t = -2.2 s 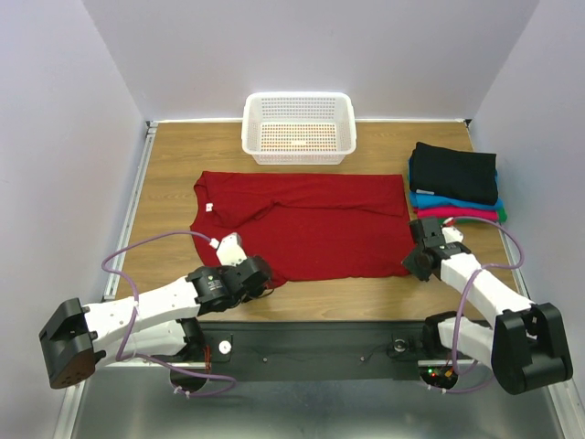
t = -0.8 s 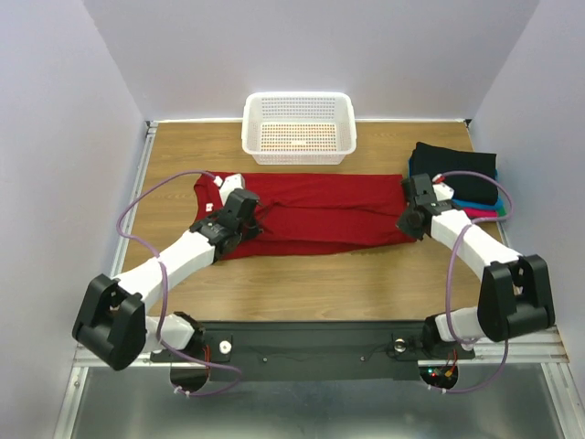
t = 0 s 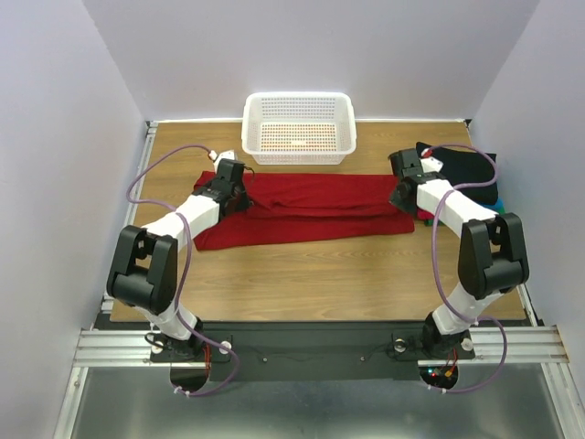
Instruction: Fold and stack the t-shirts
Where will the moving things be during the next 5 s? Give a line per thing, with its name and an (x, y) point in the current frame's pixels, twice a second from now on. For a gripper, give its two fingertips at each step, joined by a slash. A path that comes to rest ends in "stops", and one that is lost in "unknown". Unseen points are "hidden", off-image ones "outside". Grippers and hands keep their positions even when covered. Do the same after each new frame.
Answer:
dark red t-shirt: (302, 209) (302, 209) (302, 209) (302, 209) (302, 209) (302, 209) (302, 209) (302, 209) (298, 211) (262, 224) (253, 225)
left gripper: (250, 203)/(246, 208) (252, 189)/(230, 200) (264, 207)/(244, 218) (267, 201)/(246, 212) (269, 194)/(246, 206) (260, 209)/(237, 223) (251, 220)/(229, 235) (246, 215)/(225, 230) (240, 195)/(222, 209) (222, 162)/(205, 174) (246, 176)/(225, 190)
right gripper: (391, 199)/(396, 204) (378, 192)/(400, 204) (356, 217)/(380, 225) (359, 215)/(382, 223) (361, 213)/(385, 221) (363, 210)/(385, 219) (361, 197)/(383, 206) (361, 180)/(382, 190) (359, 201)/(379, 211) (309, 266)/(333, 271) (309, 274)/(334, 281)

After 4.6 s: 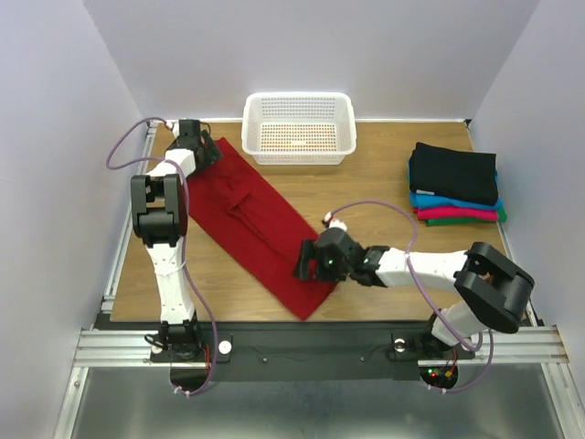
dark red t-shirt: (256, 225) (253, 225) (249, 224) (249, 224) (249, 224) (249, 224) (250, 224) (254, 225) (252, 224) (244, 219) (241, 217)
left gripper: (219, 155)/(203, 167) (250, 179)/(228, 194) (280, 203)/(254, 220) (300, 266)/(280, 281) (313, 317)/(298, 328) (316, 320)/(305, 328) (327, 321)/(322, 327) (340, 316)/(335, 320) (315, 295)/(310, 300) (267, 266)/(262, 270) (243, 246)/(238, 250)
right gripper: (299, 276)/(324, 280) (311, 274)/(336, 281) (322, 272)/(349, 282) (329, 273)/(353, 282) (331, 274)/(352, 282) (328, 277)/(342, 282) (335, 273)/(341, 278) (344, 263)/(350, 267) (329, 241)/(335, 245) (292, 214)/(298, 217) (277, 206)/(282, 209)

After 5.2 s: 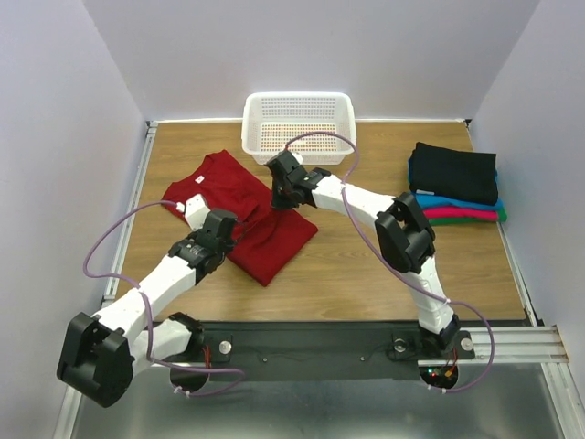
left gripper: (235, 241)/(230, 245) (239, 236)/(222, 250) (234, 239)/(220, 253) (230, 242)/(217, 255) (227, 245)/(215, 258) (225, 246)/(218, 255) (224, 242)/(218, 251) (225, 248)/(216, 258) (225, 248)/(217, 257) (225, 243)/(219, 250) (224, 243)/(218, 251)
right gripper: (273, 205)/(279, 208) (262, 205)/(282, 208) (260, 206)/(276, 211) (257, 207)/(271, 214) (252, 206)/(263, 216) (254, 208)/(261, 213) (254, 203)/(260, 208) (253, 199)/(262, 206) (253, 207)/(264, 215) (258, 208)/(266, 214) (264, 198)/(270, 202)

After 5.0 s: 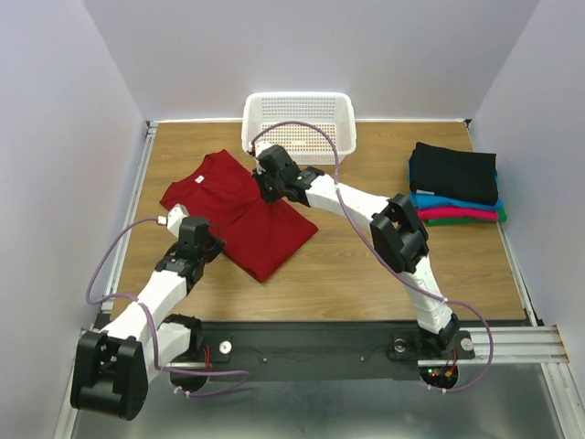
dark red t-shirt: (240, 215) (240, 215) (240, 214) (239, 214) (239, 214) (246, 218) (261, 227) (281, 240) (291, 242) (284, 236) (276, 232)
left gripper: (224, 243)/(218, 251) (227, 247)/(217, 258) (228, 240)/(217, 252) (248, 230)/(229, 245) (283, 239)/(269, 258) (308, 250)/(300, 268) (324, 261)/(317, 272) (339, 269)/(334, 274) (325, 246)/(319, 250) (294, 229)/(288, 233) (272, 221)/(265, 226)
right gripper: (264, 198)/(270, 202) (257, 201)/(268, 210) (274, 211)/(293, 211) (314, 239)/(336, 237) (334, 249)/(357, 251) (350, 245)/(372, 250) (372, 230)/(393, 238) (398, 219)/(418, 231) (404, 220)/(423, 232) stops

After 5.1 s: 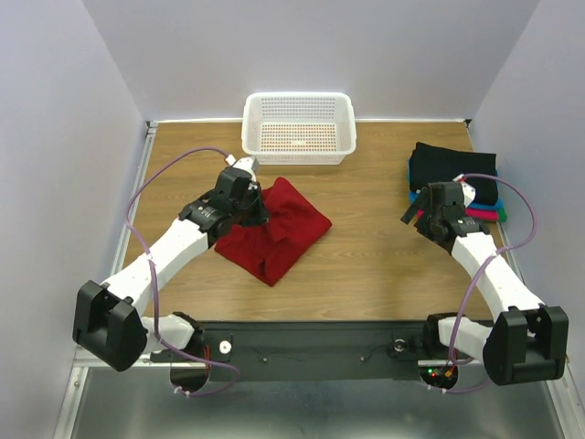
dark red t-shirt: (273, 231) (272, 233) (271, 233) (271, 233) (271, 233) (271, 234) (273, 233) (274, 231) (284, 232) (304, 236) (305, 236)
left gripper: (267, 219)/(261, 224) (258, 216)/(243, 223) (262, 209)/(241, 219) (293, 213)/(272, 220) (285, 224)/(267, 234) (238, 223)/(219, 239) (251, 218)/(230, 235) (264, 214)/(241, 231) (280, 212)/(256, 226) (290, 217)/(268, 222) (269, 235)/(248, 246)
right gripper: (403, 220)/(422, 232) (403, 220)/(422, 232) (401, 221)/(420, 232) (400, 221)/(419, 232) (399, 221)/(419, 232) (390, 225)/(409, 234) (353, 237)/(373, 242) (316, 249)/(338, 249) (305, 253)/(328, 251) (334, 218)/(356, 222) (330, 223)/(349, 223)

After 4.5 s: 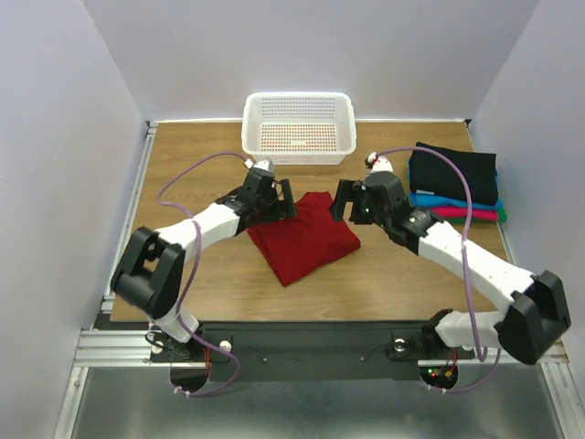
dark red t-shirt: (304, 236) (305, 236) (308, 234) (338, 223) (380, 189) (402, 161) (422, 155) (440, 158) (449, 159) stops
left gripper: (292, 216)/(270, 220) (271, 233)/(249, 244) (252, 249)/(231, 265) (250, 248)/(229, 265) (250, 241)/(229, 257) (250, 239)/(229, 254) (250, 237)/(228, 252) (250, 236)/(228, 249) (250, 234)/(228, 247) (252, 234)/(229, 247) (250, 228)/(227, 243)
right gripper: (335, 218)/(356, 222) (331, 223)/(349, 223) (331, 227)/(340, 225) (360, 217)/(366, 217) (390, 180)/(396, 181) (408, 148)/(414, 149) (432, 141)/(438, 142) (452, 143)/(458, 144) (465, 149)/(471, 150) (467, 146)/(511, 142) (436, 148)/(469, 158)

